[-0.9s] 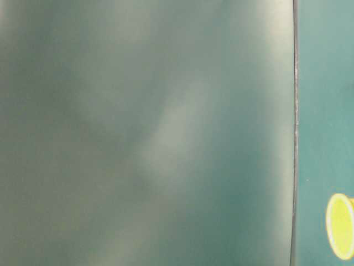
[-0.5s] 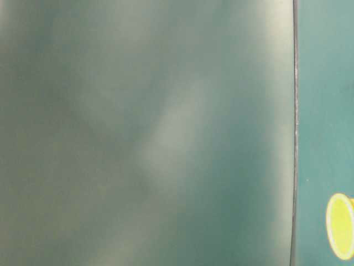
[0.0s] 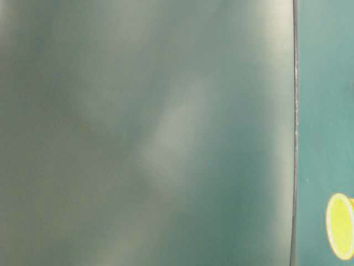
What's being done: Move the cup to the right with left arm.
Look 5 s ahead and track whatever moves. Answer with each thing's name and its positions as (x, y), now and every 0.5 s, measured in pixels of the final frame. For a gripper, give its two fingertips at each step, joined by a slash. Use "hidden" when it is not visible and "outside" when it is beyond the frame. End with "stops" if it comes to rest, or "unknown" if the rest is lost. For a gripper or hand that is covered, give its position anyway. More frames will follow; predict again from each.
yellow-orange cup: (350, 227) (350, 227) (350, 227) (350, 227) (350, 227) (350, 221) (351, 215) (350, 206) (336, 175) (314, 127) (295, 53)
robot's left gripper: outside outside outside (285, 260)/outside (329, 257)/outside (329, 229)/outside (341, 199)/outside (341, 193)/outside (308, 178)/(334, 187) (281, 118)/(301, 114) (264, 48)/(281, 30)

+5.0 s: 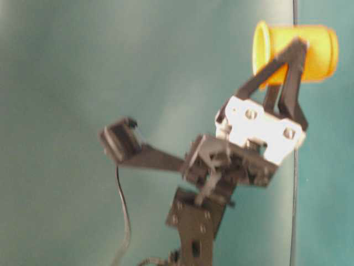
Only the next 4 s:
yellow-orange cup: (296, 54) (277, 2) hidden hidden hidden hidden hidden hidden hidden
robot's left gripper: (264, 50)/(281, 33) outside outside outside outside outside stops

